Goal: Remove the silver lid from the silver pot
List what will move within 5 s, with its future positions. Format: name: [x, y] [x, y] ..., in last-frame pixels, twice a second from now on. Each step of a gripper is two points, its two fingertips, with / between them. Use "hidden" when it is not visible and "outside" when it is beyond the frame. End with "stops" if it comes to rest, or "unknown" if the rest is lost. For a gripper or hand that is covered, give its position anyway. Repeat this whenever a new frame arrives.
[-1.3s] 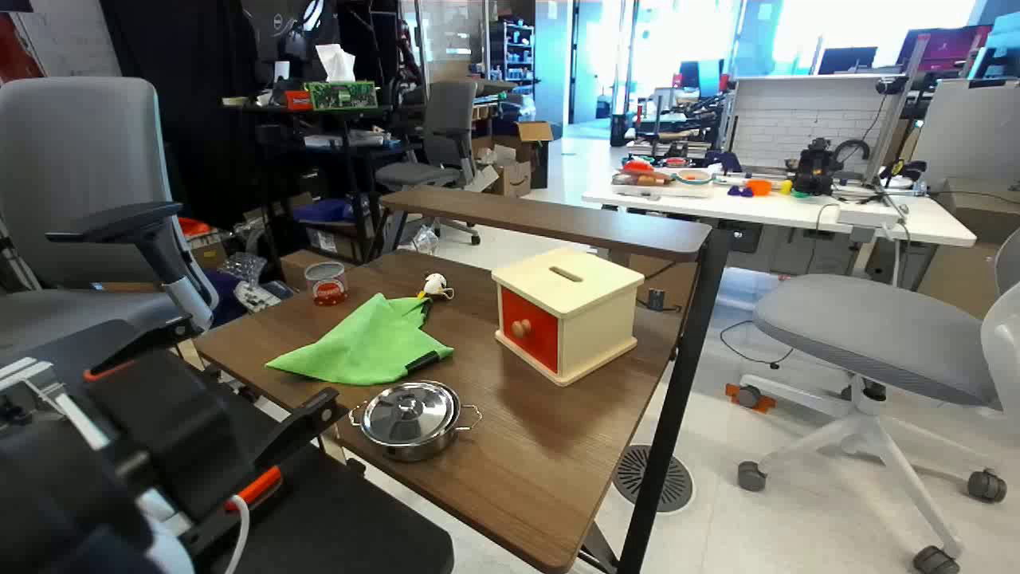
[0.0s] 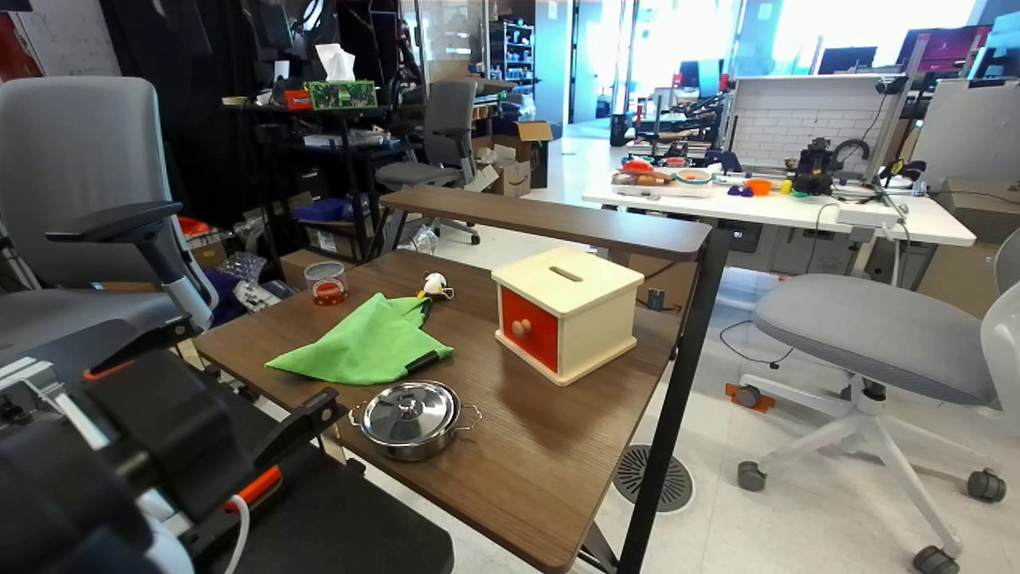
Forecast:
silver lid: [408, 413] [408, 413] [408, 413] [408, 413] [408, 413] [414, 413] [421, 413] [424, 403] [426, 391] [494, 382] [556, 389]
gripper: [278, 45]/[203, 54] [368, 225]/[311, 214] [388, 263]/[332, 247] [380, 314]/[326, 292] [413, 378]/[360, 349] [433, 415]/[384, 386] [426, 423]/[393, 404] [423, 413]/[411, 407] [424, 397]/[412, 391] [489, 334]/[476, 328] [554, 393]/[539, 384]

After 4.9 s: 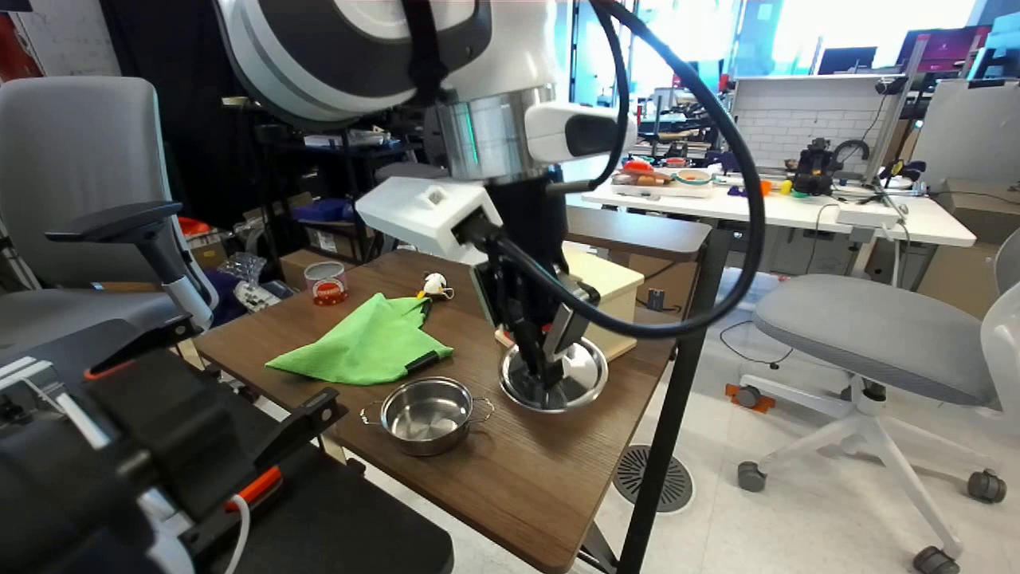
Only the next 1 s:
silver lid: [553, 375] [558, 461] [561, 482]
gripper: [551, 379]/[536, 370] [556, 470]/[542, 459] [565, 489]/[547, 474]

